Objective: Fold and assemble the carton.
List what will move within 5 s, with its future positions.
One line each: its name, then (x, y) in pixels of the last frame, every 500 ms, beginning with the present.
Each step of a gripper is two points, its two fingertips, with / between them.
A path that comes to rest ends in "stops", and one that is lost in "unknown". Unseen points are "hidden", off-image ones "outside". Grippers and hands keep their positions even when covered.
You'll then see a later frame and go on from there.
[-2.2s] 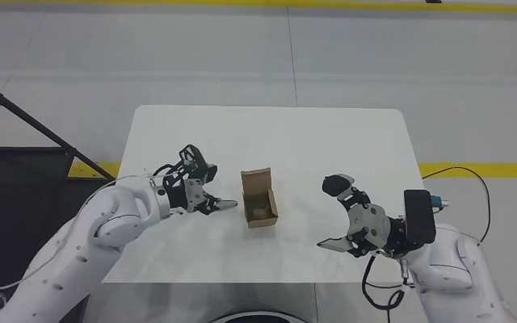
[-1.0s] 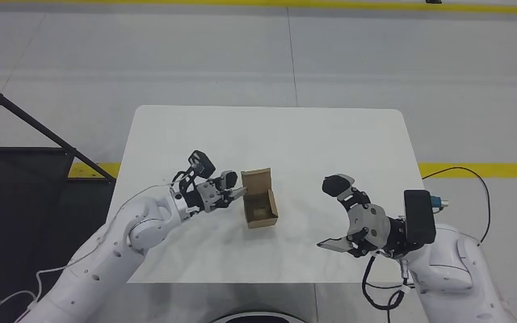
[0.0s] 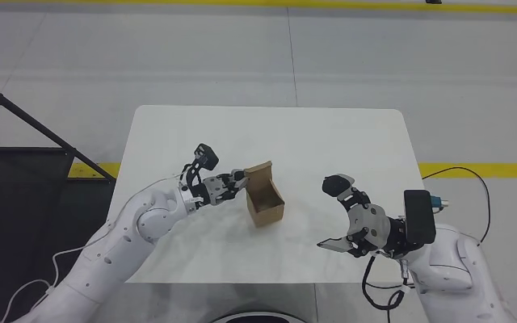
brown cardboard carton: (263, 195) (265, 194) (267, 192) (271, 187) stops
robot's left gripper: (249, 177)/(250, 177) (252, 176)/(252, 176) (256, 177)/(256, 177) (259, 171)/(259, 171) (266, 170)/(266, 170) (262, 159)/(267, 175) (243, 144)/(253, 177) (233, 165)/(238, 206) (240, 171)/(247, 210) (247, 177)/(248, 214) (244, 176)/(248, 212)
robot's right gripper: (320, 249)/(328, 175) (320, 249)/(328, 175) (320, 249)/(328, 175) (320, 249)/(328, 175) (320, 249)/(328, 175) (320, 249)/(328, 175) (315, 252)/(322, 180) (293, 265)/(289, 207) (271, 254)/(279, 211) (279, 223)/(295, 196) (281, 214)/(296, 191)

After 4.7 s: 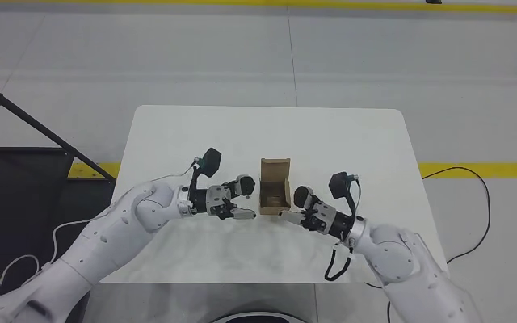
robot's left gripper: (252, 180)/(253, 218) (245, 176)/(249, 211) (244, 177)/(254, 205) (242, 179)/(254, 201) (245, 180)/(257, 198) (250, 181)/(262, 198) (254, 181)/(266, 196) (260, 183)/(270, 194) (261, 183)/(271, 194) (263, 185)/(273, 196) (265, 187)/(274, 197)
robot's right gripper: (280, 215)/(297, 192) (279, 213)/(295, 192) (283, 201)/(304, 187) (285, 202)/(309, 194) (288, 190)/(309, 191) (284, 190)/(306, 190) (280, 192)/(301, 190) (278, 193)/(297, 191) (278, 193)/(293, 191) stops

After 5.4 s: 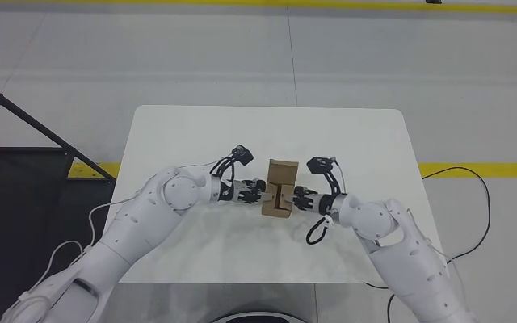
brown cardboard carton: (280, 188) (279, 189) (280, 193) (281, 196) (281, 198) (281, 199) (282, 195) (282, 193) (282, 193) (281, 193) (279, 196)
robot's left gripper: (265, 188)/(274, 197) (267, 190)/(274, 196) (269, 190)/(275, 195) (270, 192)/(276, 197) (270, 193)/(276, 199) (270, 193)/(276, 198) (266, 189)/(277, 198) (256, 179)/(273, 194) (248, 165)/(264, 183) stops
robot's right gripper: (281, 195)/(294, 194) (281, 195)/(292, 194) (282, 195)/(291, 193) (282, 197)/(291, 195) (282, 197)/(290, 196) (281, 198)/(290, 196) (280, 197)/(296, 194) (279, 190)/(312, 187) (301, 164)/(313, 163) (292, 164)/(299, 165) (289, 168)/(294, 167)

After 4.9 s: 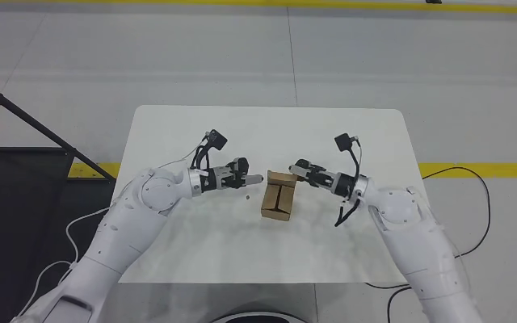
brown cardboard carton: (279, 195) (278, 199) (276, 203) (275, 206) (273, 209) stops
robot's left gripper: (246, 164)/(262, 180) (246, 163)/(263, 179) (245, 162)/(262, 177) (247, 161)/(263, 179) (252, 170)/(265, 194) (252, 174)/(265, 199) stops
robot's right gripper: (289, 167)/(294, 167) (288, 174)/(294, 171) (285, 183)/(292, 176) (283, 191)/(289, 182) (280, 198)/(287, 186) (279, 200)/(286, 188) (279, 203)/(289, 186) (281, 208)/(300, 182) (281, 198)/(291, 185) (280, 197)/(290, 184) (281, 193)/(286, 186)

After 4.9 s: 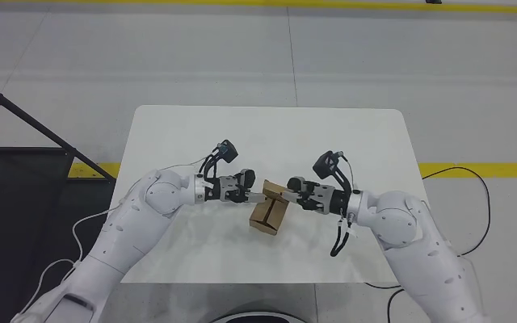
brown cardboard carton: (271, 208) (272, 204) (280, 189) (288, 180) (288, 181) (287, 182) (286, 183) (284, 186) (280, 192) (279, 192) (275, 193)
robot's left gripper: (253, 175)/(266, 200) (251, 175)/(264, 200) (241, 167)/(256, 186) (252, 173)/(265, 189) (258, 178)/(268, 184) (261, 179)/(270, 179) (264, 178)/(269, 175) (265, 177)/(270, 173) (265, 176)/(269, 171) (263, 175)/(266, 169) (255, 163)/(250, 154)
robot's right gripper: (280, 195)/(288, 184) (283, 189)/(285, 187) (303, 166)/(303, 166) (307, 165)/(308, 165) (308, 169)/(308, 169) (307, 170)/(307, 170) (302, 173)/(303, 173) (285, 181)/(300, 173) (273, 188)/(285, 179) (270, 188)/(280, 181) (267, 189)/(276, 183)

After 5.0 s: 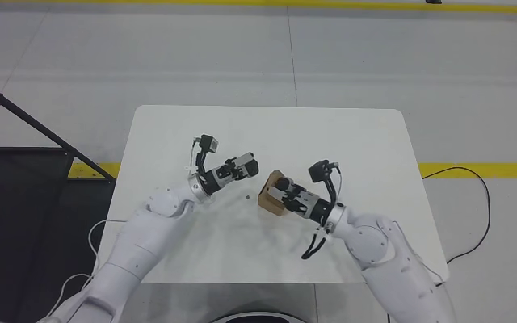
robot's left gripper: (255, 163)/(250, 154) (257, 167)/(250, 158) (263, 182)/(264, 175) (259, 177)/(256, 168) (265, 168)/(261, 158) (270, 171)/(266, 160) (267, 170)/(263, 160) (268, 171)/(263, 161) (268, 172)/(263, 161) (265, 170)/(260, 159) (267, 173)/(263, 162)

